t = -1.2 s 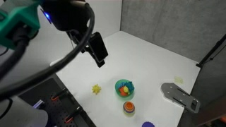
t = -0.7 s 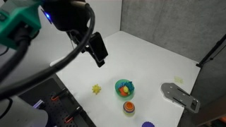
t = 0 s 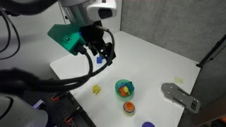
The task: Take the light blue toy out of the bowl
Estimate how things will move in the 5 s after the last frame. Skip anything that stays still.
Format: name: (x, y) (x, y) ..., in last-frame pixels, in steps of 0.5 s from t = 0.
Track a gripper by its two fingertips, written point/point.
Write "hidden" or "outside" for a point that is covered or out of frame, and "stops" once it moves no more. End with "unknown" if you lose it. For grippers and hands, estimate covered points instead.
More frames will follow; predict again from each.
light blue toy: (122, 85) (122, 85) (122, 85) (122, 85) hidden hidden (122, 83) (119, 77) (111, 83) (114, 89) (114, 91)
gripper: (109, 65)/(96, 56) (117, 72)/(105, 63) (123, 78)/(113, 70) (126, 84)/(117, 76) (125, 91)/(117, 83) (123, 91)/(119, 87) (123, 87)/(120, 85) (119, 80)/(117, 78) (109, 82)/(106, 78) (112, 87)/(104, 80) (112, 85)/(103, 77)

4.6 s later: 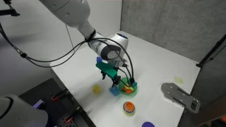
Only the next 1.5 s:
gripper: (112, 87)/(104, 80) (112, 83)/(104, 76) (115, 73)/(105, 67) (115, 62)/(105, 55)

